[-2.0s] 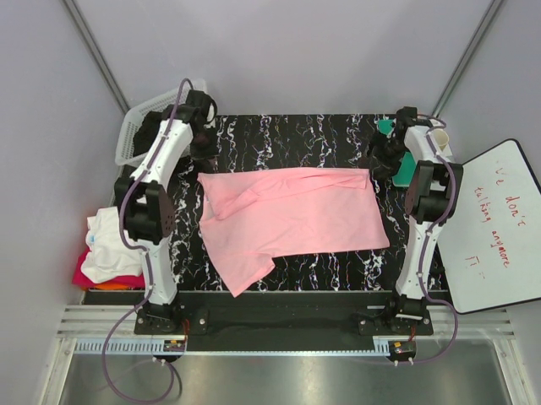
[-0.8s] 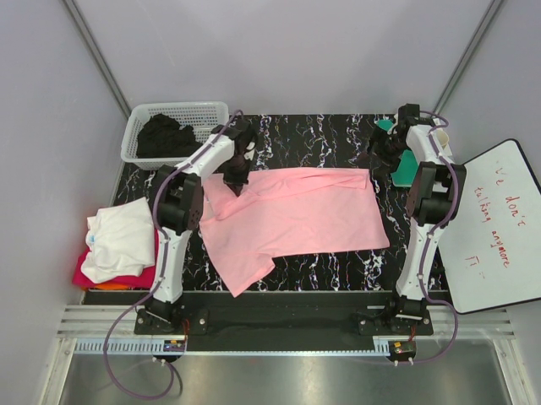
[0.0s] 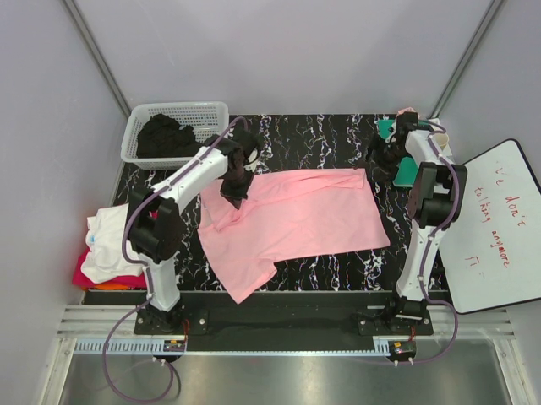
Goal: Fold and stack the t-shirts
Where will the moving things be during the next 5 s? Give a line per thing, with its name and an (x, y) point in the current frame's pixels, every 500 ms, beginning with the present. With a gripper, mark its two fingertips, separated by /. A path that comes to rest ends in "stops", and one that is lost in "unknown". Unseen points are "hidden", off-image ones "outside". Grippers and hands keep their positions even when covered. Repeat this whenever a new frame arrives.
robot's left gripper: (239, 207)/(239, 207) (245, 192)/(245, 192) (244, 202)/(244, 202) (240, 213)/(240, 213) (243, 222)/(243, 222) (216, 241)/(244, 244) (220, 275)/(246, 275) (221, 279)/(245, 280) (220, 282)/(244, 284) (248, 276)/(270, 283) (250, 275)/(268, 285)
robot's right gripper: (356, 169)/(373, 181) (357, 169)/(375, 181) (357, 168)/(374, 180) (355, 164)/(374, 178) (355, 176)/(375, 190) (367, 203)/(389, 219) (370, 232)/(391, 247) (376, 240)/(391, 252) (379, 245)/(379, 245) (375, 234)/(375, 234) (373, 232)/(373, 232)

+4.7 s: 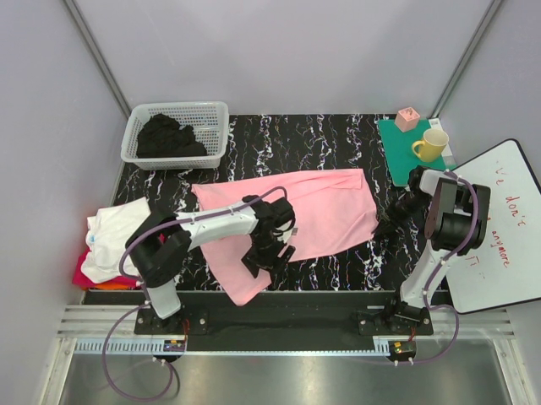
pink t-shirt: (283, 223) (282, 222) (282, 222) (281, 223) (281, 223) (280, 217) (280, 209) (281, 205) (281, 204) stops
robot's left gripper: (257, 277)/(275, 285) (247, 277)/(263, 288) (248, 286)/(260, 296) (248, 299)/(248, 299) (248, 283)/(248, 283) (237, 255)/(237, 255) (231, 221)/(231, 221) (223, 203)/(223, 203) (220, 197)/(220, 197) (208, 184)/(226, 191) (199, 178)/(227, 185)
robot's right gripper: (374, 234)/(374, 234) (372, 232)/(372, 232) (371, 231)/(371, 231) (370, 230)/(370, 230) (370, 228)/(370, 228) (369, 215)/(369, 215) (369, 198)/(369, 198) (363, 188)/(363, 188) (350, 179)/(356, 189) (346, 168)/(358, 187) (341, 153)/(351, 171)

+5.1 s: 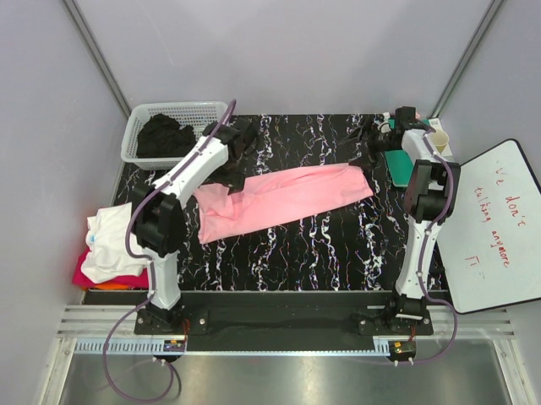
pink t-shirt: (281, 200) (281, 200) (281, 200) (281, 200) (281, 200) (282, 198) (283, 197) (292, 200) (294, 214) (297, 216) (298, 217)
robot's left gripper: (200, 186)/(228, 192) (239, 203)/(239, 203) (248, 216)/(248, 216) (229, 194)/(229, 194) (220, 186)/(220, 186) (226, 211)/(226, 211) (232, 214)/(232, 214) (236, 203)/(236, 203) (246, 185)/(246, 185) (254, 176)/(254, 176) (264, 195)/(264, 195)
robot's right gripper: (339, 146)/(349, 164) (336, 147)/(346, 165) (337, 136)/(346, 154) (337, 134)/(346, 152) (332, 144)/(346, 159) (314, 172)/(314, 173) (328, 179)/(328, 179) (340, 202)/(340, 202) (327, 237)/(327, 237) (311, 196)/(311, 196) (289, 191)/(289, 191)

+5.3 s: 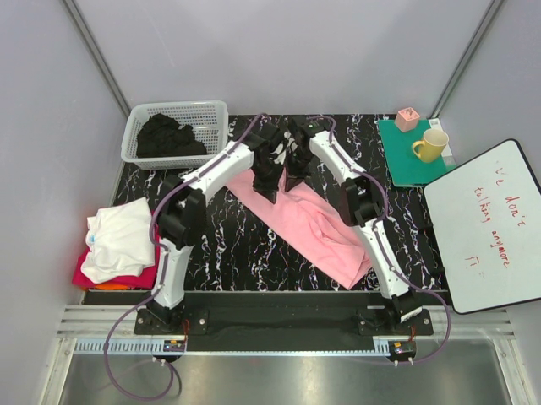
pink t-shirt: (299, 218) (311, 213) (323, 205) (330, 198) (328, 199) (324, 199) (301, 197) stops
robot's left gripper: (275, 202)/(275, 202) (274, 215)/(274, 215) (271, 210)/(271, 210) (305, 223)/(305, 223) (325, 251)/(325, 251) (312, 250)/(312, 250) (267, 236)/(267, 236) (252, 210)/(269, 216) (243, 245)/(265, 246) (254, 261)/(271, 258) (263, 262)/(268, 261)
robot's right gripper: (287, 191)/(287, 191) (298, 185)/(298, 185) (326, 175)/(326, 175) (333, 144)/(333, 144) (357, 129)/(357, 129) (356, 131)/(356, 131) (350, 141)/(350, 141) (335, 188)/(346, 197) (314, 229)/(336, 244) (312, 256)/(330, 267) (302, 255)/(312, 262)

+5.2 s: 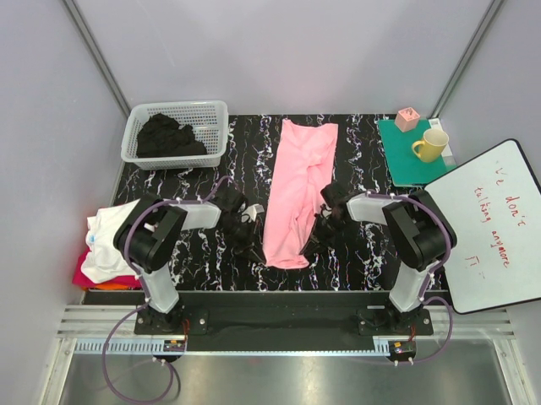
robot's left gripper: (266, 262)/(266, 262) (259, 256)/(259, 256) (252, 262)/(261, 258) (253, 256)/(263, 252) (264, 257)/(274, 254) (269, 256)/(276, 255) (276, 256)/(276, 256) (276, 255)/(276, 255) (276, 255)/(276, 255) (276, 255)/(276, 255) (267, 255)/(267, 255)
robot's right gripper: (302, 254)/(302, 254) (312, 258)/(312, 258) (315, 259)/(320, 260) (318, 260)/(329, 263) (321, 260)/(336, 265) (325, 269)/(337, 273) (324, 266)/(336, 269) (322, 263)/(334, 267) (322, 269)/(334, 272) (323, 272)/(323, 272) (324, 264)/(324, 264)

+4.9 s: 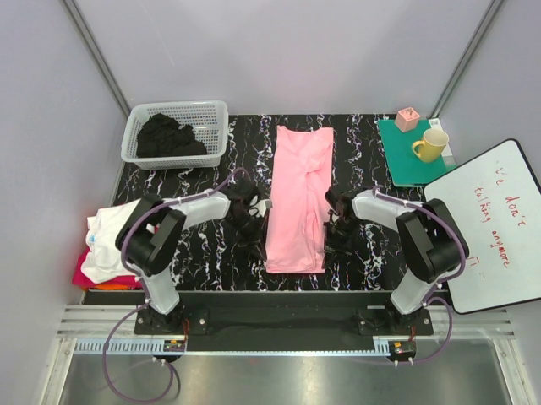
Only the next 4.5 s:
pink t-shirt: (299, 201) (303, 185) (303, 173) stops
robot's left gripper: (266, 258)/(266, 258) (284, 221)/(284, 221) (281, 197)/(281, 197) (269, 188)/(289, 180) (267, 199)/(273, 197) (276, 196)/(276, 196) (294, 196)/(294, 196) (290, 171)/(290, 171) (267, 171)/(278, 168) (262, 199)/(283, 192)
robot's right gripper: (324, 267)/(324, 267) (321, 229)/(321, 229) (329, 190)/(329, 190) (324, 173)/(328, 174) (319, 161)/(340, 167) (314, 193)/(334, 201) (312, 184)/(334, 193) (316, 183)/(340, 191) (319, 196)/(343, 203) (315, 200)/(338, 208)

